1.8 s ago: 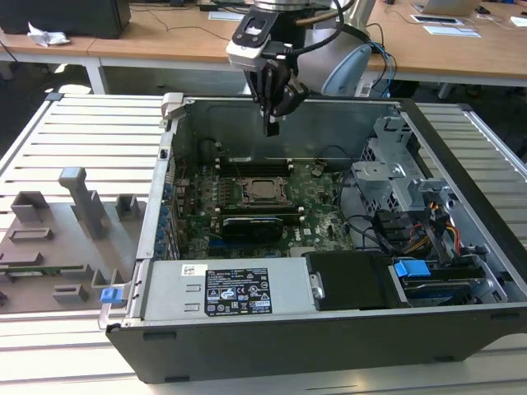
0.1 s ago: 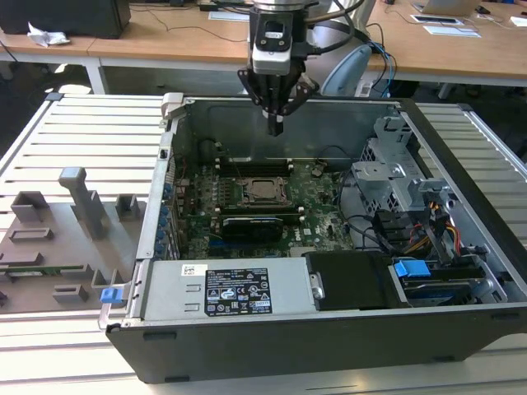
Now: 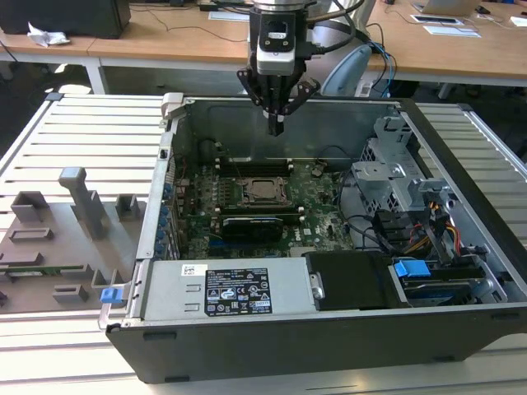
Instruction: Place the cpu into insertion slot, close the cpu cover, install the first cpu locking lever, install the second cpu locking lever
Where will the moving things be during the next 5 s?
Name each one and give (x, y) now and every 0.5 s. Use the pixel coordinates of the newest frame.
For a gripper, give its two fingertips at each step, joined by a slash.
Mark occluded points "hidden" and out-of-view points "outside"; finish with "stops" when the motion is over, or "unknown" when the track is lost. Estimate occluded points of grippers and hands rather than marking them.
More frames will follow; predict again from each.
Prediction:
black two-finger robot gripper: (274, 135)/(278, 134) (275, 135)/(278, 134) (275, 135)/(279, 134) (276, 134)/(280, 133) (276, 134)/(281, 133) (274, 133)/(279, 133) (271, 133)/(276, 133) (268, 133)/(273, 133) (265, 133)/(270, 133) stops

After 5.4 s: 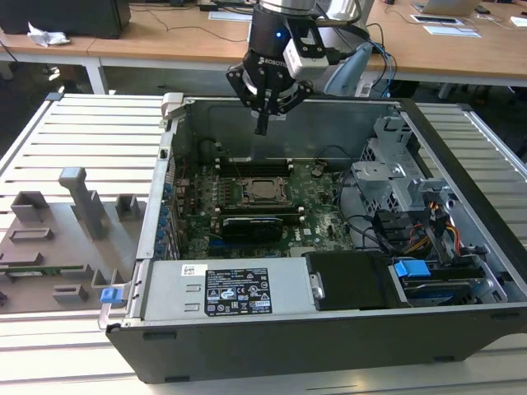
black two-finger robot gripper: (258, 134)/(263, 135) (259, 133)/(264, 134) (260, 132)/(265, 133) (261, 132)/(266, 132) (263, 131)/(268, 132) (261, 131)/(266, 132) (258, 131)/(263, 132) (254, 131)/(259, 132) (248, 131)/(253, 132) (239, 131)/(244, 132) (231, 129)/(236, 130)

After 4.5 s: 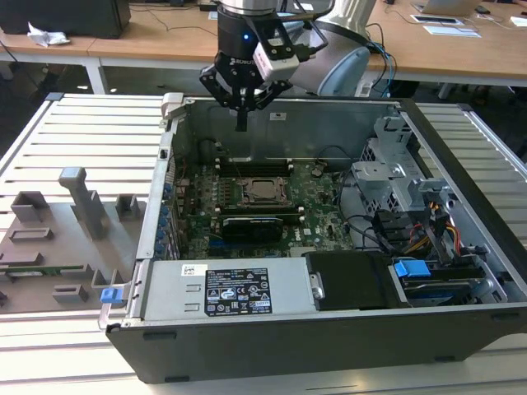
first metal CPU locking lever: (236, 167) (236, 167) (236, 167) (236, 167) (236, 167) (236, 167) (236, 167) (236, 167) (236, 167) (241, 168) (248, 169)
black two-finger robot gripper: (239, 131)/(244, 132) (231, 129)/(236, 130) (226, 129)/(231, 130) (223, 129)/(228, 130) (221, 133)/(226, 134) (220, 137)/(225, 138) (219, 145)/(224, 146) (219, 152)/(224, 153) (220, 157)/(225, 158) (225, 161)/(230, 161) (232, 164)/(237, 164)

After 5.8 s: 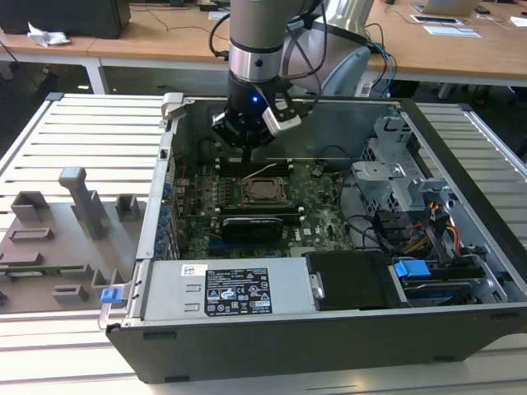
black two-finger robot gripper: (243, 169)/(248, 170) (248, 172)/(253, 172) (253, 174)/(258, 175) (257, 177)/(262, 177) (261, 179)/(266, 179) (264, 179)/(269, 179) (266, 178)/(271, 179) (266, 180)/(271, 181) (267, 186)/(272, 186) (268, 188)/(273, 189) (268, 184)/(273, 185)

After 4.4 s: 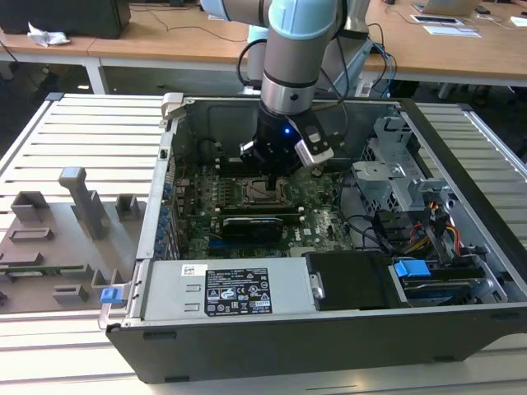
black two-finger robot gripper: (268, 189)/(273, 190) (268, 185)/(273, 185) (269, 181)/(274, 182) (269, 178)/(274, 179) (270, 176)/(275, 177) (271, 173)/(276, 174) (274, 173)/(279, 174) (277, 174)/(282, 174) (281, 174)/(285, 175) (283, 175)/(288, 176) (285, 181)/(290, 182)

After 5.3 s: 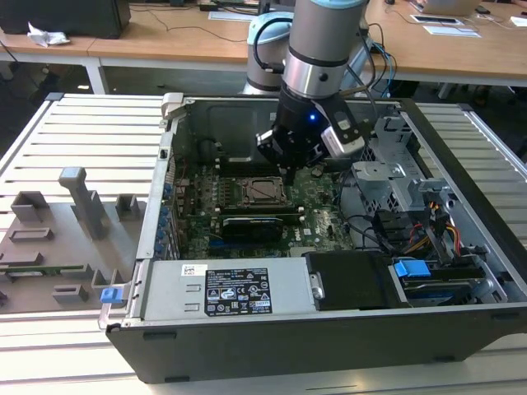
second metal CPU locking lever: (264, 194) (264, 194) (264, 194) (264, 194) (264, 194) (264, 194) (264, 194) (264, 197) (263, 200) (263, 204) (263, 206)
black two-finger robot gripper: (286, 185)/(291, 186) (287, 190)/(292, 191) (288, 194)/(293, 195) (288, 197)/(293, 198) (288, 202)/(293, 203) (286, 204)/(290, 205) (282, 204)/(287, 205) (275, 205)/(280, 205) (264, 207)/(269, 207) (253, 209)/(258, 210) (247, 211)/(252, 211)

